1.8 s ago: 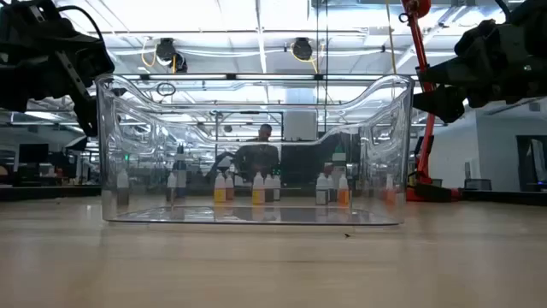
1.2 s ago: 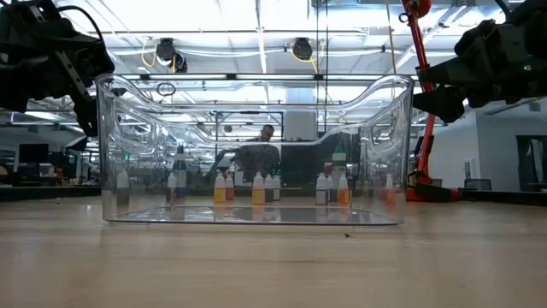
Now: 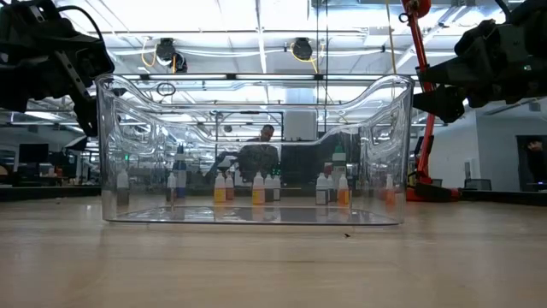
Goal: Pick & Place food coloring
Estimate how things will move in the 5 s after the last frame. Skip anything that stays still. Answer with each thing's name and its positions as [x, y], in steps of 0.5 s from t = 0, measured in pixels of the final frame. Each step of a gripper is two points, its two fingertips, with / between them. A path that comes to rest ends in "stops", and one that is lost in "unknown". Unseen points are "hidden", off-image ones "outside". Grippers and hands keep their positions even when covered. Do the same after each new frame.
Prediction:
robot's left gripper: [128, 90]/[104, 44] [128, 90]/[104, 44] [128, 90]/[104, 44] [128, 90]/[104, 44] [128, 90]/[104, 44] [128, 90]/[104, 44] [128, 90]/[104, 44] [128, 90]/[104, 44] [154, 93]/[137, 68] [159, 98]/[151, 87] [159, 98]/[151, 87]
robot's right gripper: [419, 98]/[405, 119] [419, 98]/[405, 119] [419, 98]/[405, 119] [419, 98]/[405, 119] [413, 105]/[405, 121] [413, 105]/[405, 121] [413, 105]/[405, 121] [413, 105]/[405, 121] [413, 105]/[405, 121] [413, 104]/[405, 121] [402, 100]/[408, 113]

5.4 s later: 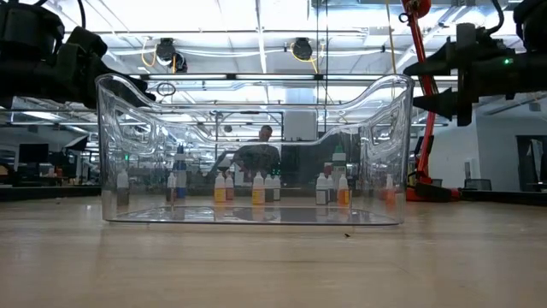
robot's right gripper: [402, 90]/[408, 116] [414, 63]/[426, 90] [412, 97]/[432, 115] [400, 112]/[418, 132] [387, 98]/[403, 113] [396, 136]/[417, 137] [387, 183]/[404, 177] [385, 200]/[404, 195] [382, 200]/[401, 197] [377, 198]/[390, 197] [384, 199]/[395, 198]

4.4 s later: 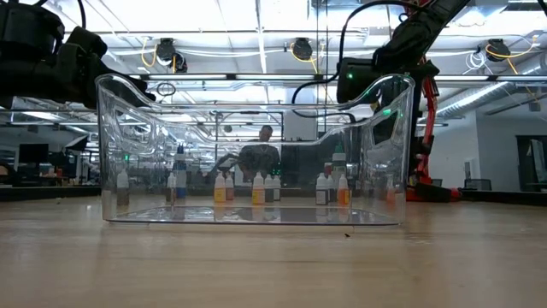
red-orange food coloring bottle: [390, 190] [390, 189] [390, 188] [381, 164] [331, 58] [263, 35] [266, 133] [258, 159] [251, 180] [249, 190] [258, 196]
robot's right gripper: [378, 198]/[391, 197] [383, 199]/[395, 198] [386, 199]/[394, 198] [386, 180]/[389, 180] [319, 57]/[321, 61] [253, 40]/[255, 44] [258, 141]/[259, 141] [249, 166]/[251, 165] [238, 188]/[241, 187] [234, 197]/[242, 196] [226, 155]/[239, 161]

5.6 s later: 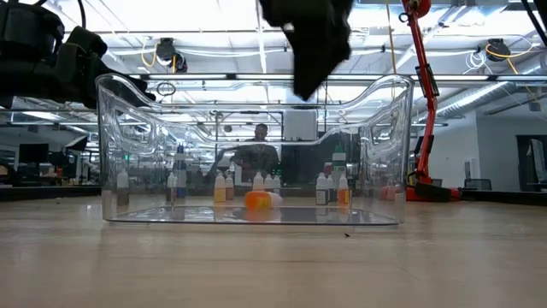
orange bottle with yellow label: [344, 190] [344, 190] [344, 190] [344, 190] [344, 190] [344, 190] [318, 123] [298, 69] hidden [273, 152] [288, 184]
robot's right gripper: [297, 100]/[305, 102] [339, 151]/[352, 145] [343, 179]/[358, 175] [341, 192]/[357, 188] [336, 192]/[351, 190] [340, 192]/[348, 190] [338, 169]/[340, 168] [283, 35]/[285, 39] outside [280, 152]/[281, 153] [293, 192]/[294, 190]

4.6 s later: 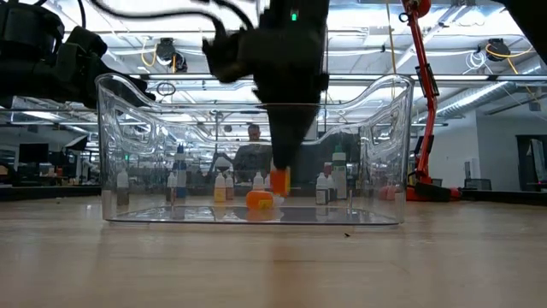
orange bottle with yellow label: [280, 172] [290, 187] stops
dark blue food coloring bottle: [331, 188] [331, 188] [331, 188] [331, 188] [331, 188] [331, 188] [311, 197] stops
robot's right gripper: [285, 170]/[286, 170] [292, 192]/[293, 191] [288, 180]/[298, 179] [294, 89]/[303, 91] [315, 150]/[327, 149] [320, 176]/[332, 175] [317, 182]/[329, 181] [316, 181]/[324, 181] [316, 170]/[324, 172] stops

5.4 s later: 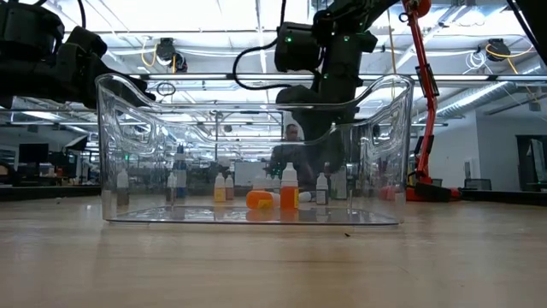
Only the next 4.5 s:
robot's right gripper: [311, 168]/[330, 174] [310, 169]/[333, 174] [313, 185]/[337, 190] [308, 194]/[332, 200] [302, 200]/[325, 206] stops

